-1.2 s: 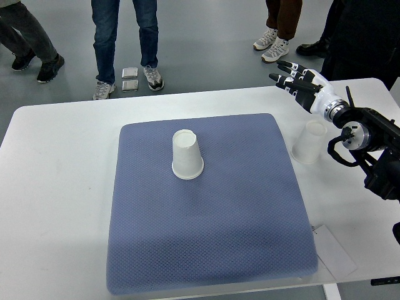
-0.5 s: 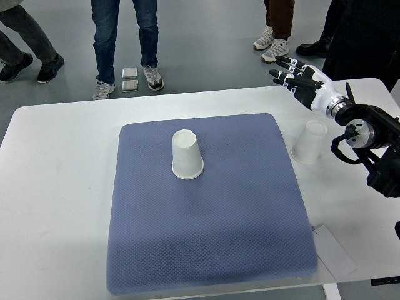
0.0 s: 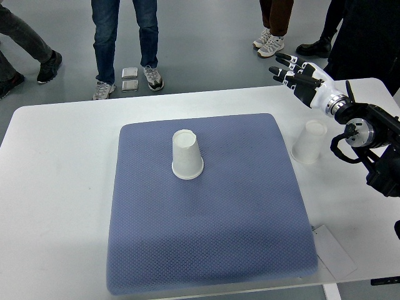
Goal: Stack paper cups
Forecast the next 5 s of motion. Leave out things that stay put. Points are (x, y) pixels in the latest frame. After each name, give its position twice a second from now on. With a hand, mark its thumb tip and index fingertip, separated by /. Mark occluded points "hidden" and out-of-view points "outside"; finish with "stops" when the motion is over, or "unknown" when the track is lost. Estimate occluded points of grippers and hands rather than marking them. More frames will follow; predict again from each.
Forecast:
white paper cup: (309, 142) (309, 142) (309, 142) (309, 142) (309, 142) (309, 142) (305, 129) (300, 106) (294, 83) (228, 82) (174, 111)
black and white robot hand: (269, 69)/(276, 54) (269, 71)/(274, 56) (276, 84)/(277, 62) (303, 116)/(297, 92) (314, 134)/(304, 110) (316, 141)/(305, 118) (311, 131)/(301, 107) (303, 110)/(295, 84) (295, 88)/(289, 61) (230, 88)/(215, 63) (176, 116)/(154, 100)

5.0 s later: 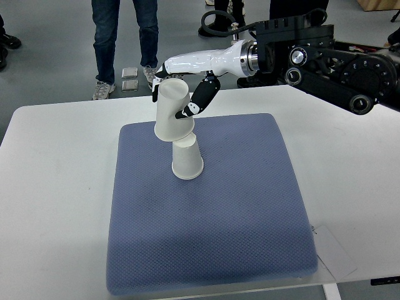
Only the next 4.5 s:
white paper cup: (174, 111) (185, 118) (186, 123) (182, 126) (181, 133) (185, 139) (187, 146) stops
black and white robot hand: (176, 116)/(154, 100) (186, 123)/(165, 109) (187, 128)/(167, 115) (182, 132)/(162, 118) (181, 138)/(161, 125) (187, 144)/(162, 128) (194, 130)/(168, 110) (229, 110)/(215, 92) (271, 92)/(271, 75) (281, 100)/(285, 85)

